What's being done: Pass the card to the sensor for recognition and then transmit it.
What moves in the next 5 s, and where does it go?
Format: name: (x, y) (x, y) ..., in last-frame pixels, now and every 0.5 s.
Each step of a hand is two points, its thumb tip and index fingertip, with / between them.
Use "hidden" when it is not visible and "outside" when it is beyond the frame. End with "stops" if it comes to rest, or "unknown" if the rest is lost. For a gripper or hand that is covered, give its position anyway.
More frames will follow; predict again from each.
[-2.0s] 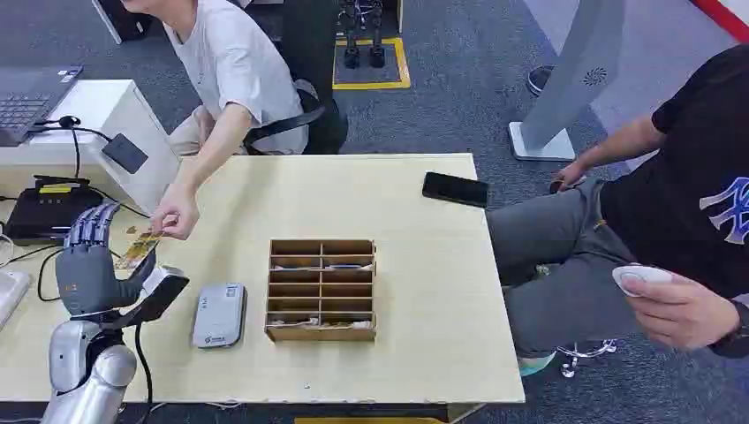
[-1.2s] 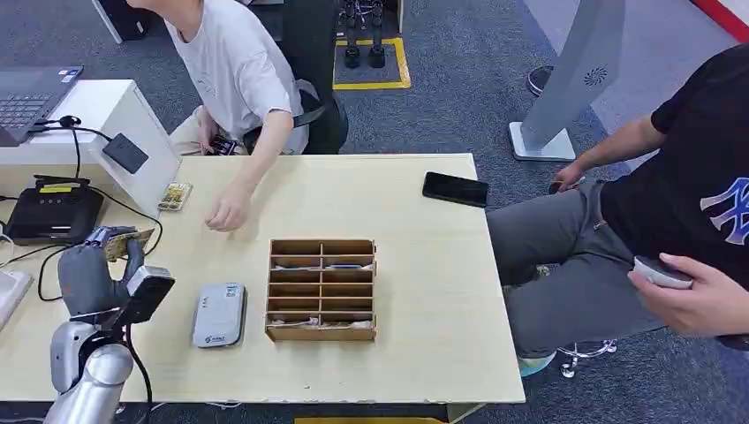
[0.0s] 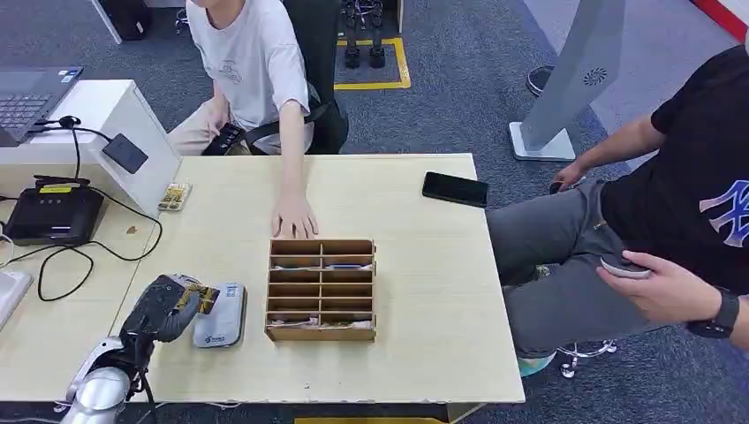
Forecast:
gold patterned card: (197, 298) (211, 301) (206, 300) (204, 299) (203, 297) (200, 281) (179, 257) (131, 214) (138, 207) (157, 199) (181, 186)
dark smartphone: (224, 141) (192, 109) (184, 100) (179, 95) (177, 83) (178, 75) (175, 79) (171, 84) (168, 85) (164, 81) (163, 71)
white handheld controller: (628, 271) (619, 285) (614, 301) (605, 310) (615, 300) (635, 275) (607, 251) (586, 236) (587, 231) (621, 224) (689, 213)
five-fingered robot hand: (195, 296)/(197, 282) (211, 299)/(208, 287) (208, 301)/(204, 285) (206, 299)/(201, 285) (201, 298)/(201, 285) (199, 279)/(194, 267) (179, 254)/(173, 242) (139, 214)/(130, 202) (150, 211)/(148, 202) (158, 216)/(137, 186) (183, 236)/(139, 173)
left hand of person in white: (225, 124)/(214, 136) (186, 90)/(184, 108) (179, 83)/(172, 103) (170, 86)/(164, 102) (176, 68)/(168, 86) (178, 61)/(165, 78) (175, 66)/(163, 83) (166, 69)/(158, 88) (161, 69)/(154, 88) (160, 65)/(151, 84) (166, 59)/(153, 76)
right hand of person in white: (275, 234)/(287, 241) (269, 241)/(282, 248) (267, 251)/(281, 254) (272, 255)/(284, 257) (273, 252)/(284, 256) (275, 238)/(285, 245) (261, 221)/(274, 234) (213, 197)/(219, 212) (162, 196)/(169, 215) (173, 195)/(174, 202) (188, 180)/(193, 188)
right hand of person in black: (624, 253)/(597, 269) (613, 267)/(590, 286) (607, 283)/(586, 305) (597, 295)/(578, 315) (610, 282)/(584, 301) (635, 254)/(603, 273) (608, 234)/(580, 244) (589, 225)/(563, 228) (591, 221)/(564, 223) (624, 214)/(595, 217) (691, 203)/(662, 205)

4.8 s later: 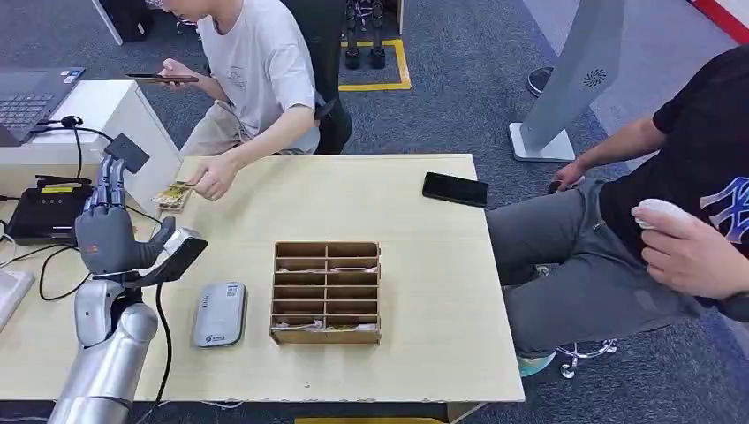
beige card: (298, 326) (298, 326) (298, 326) (298, 326) (298, 326) (298, 326) (298, 326) (298, 326) (295, 333) (282, 324) (240, 260)
dark smartphone: (163, 77) (164, 63) (167, 52) (165, 49) (161, 55) (159, 57) (158, 57) (158, 55) (163, 58) (168, 63) (169, 63)
white handheld controller: (662, 219) (729, 203) (721, 207) (684, 216) (670, 222) (667, 225) (667, 226) (666, 228) (683, 220) hidden (668, 221)
five-fingered robot hand: (170, 219)/(121, 160) (203, 261)/(167, 191) (234, 326)/(219, 253) (258, 347)/(264, 287) (270, 347)/(283, 291) (276, 349)/(289, 289) (280, 355)/(295, 293) (282, 358)/(298, 297) (277, 342)/(285, 319) (268, 323)/(275, 314) (222, 259)/(232, 253)
left hand of person in white: (164, 61)/(152, 80) (169, 55)/(154, 70) (168, 38)/(156, 58) (169, 34)/(154, 52) (161, 39)/(149, 58) (158, 42)/(150, 61) (157, 44)/(149, 61) (155, 41)/(149, 58) (156, 44)/(151, 61) (159, 48)/(156, 66) (156, 51)/(155, 69)
right hand of person in white: (188, 183)/(194, 190) (187, 175)/(190, 186) (177, 182)/(185, 193) (173, 186)/(172, 203) (171, 183)/(166, 200) (166, 182)/(169, 197) (165, 182)/(161, 193) stops
right hand of person in black: (665, 208)/(633, 211) (730, 194)/(706, 197) (722, 197)/(695, 197) (686, 206)/(658, 208) (673, 213)/(644, 215) (671, 216)/(640, 218) (671, 217)/(641, 220) (670, 221)/(642, 226) (685, 214)/(658, 218) outside (672, 213)/(640, 219)

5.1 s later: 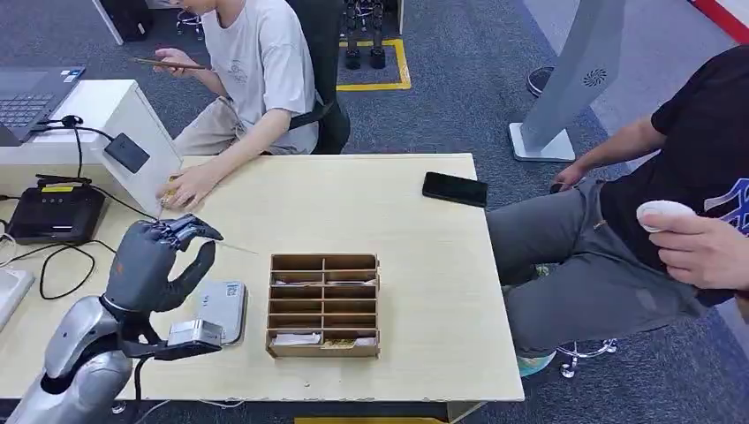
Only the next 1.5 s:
beige card: (231, 245) (201, 225) (194, 222) (187, 220)
dark smartphone: (169, 63) (169, 89) (167, 86) (166, 83)
white handheld controller: (668, 221) (640, 253) (664, 283) (688, 314)
five-fingered robot hand: (211, 244)/(221, 238) (190, 228)/(191, 216) (180, 225)/(178, 208) (170, 223)/(165, 201)
left hand of person in white: (156, 52)/(154, 69) (150, 77)/(149, 95) (150, 73)/(150, 91) (151, 69)/(151, 88)
right hand of person in white: (167, 183)/(158, 196) (200, 164)/(215, 187) (204, 185)/(211, 202) (208, 206)/(207, 217)
right hand of person in black: (672, 213)/(640, 219) (647, 239)/(616, 253) (660, 266)/(642, 286) (673, 294)/(668, 318)

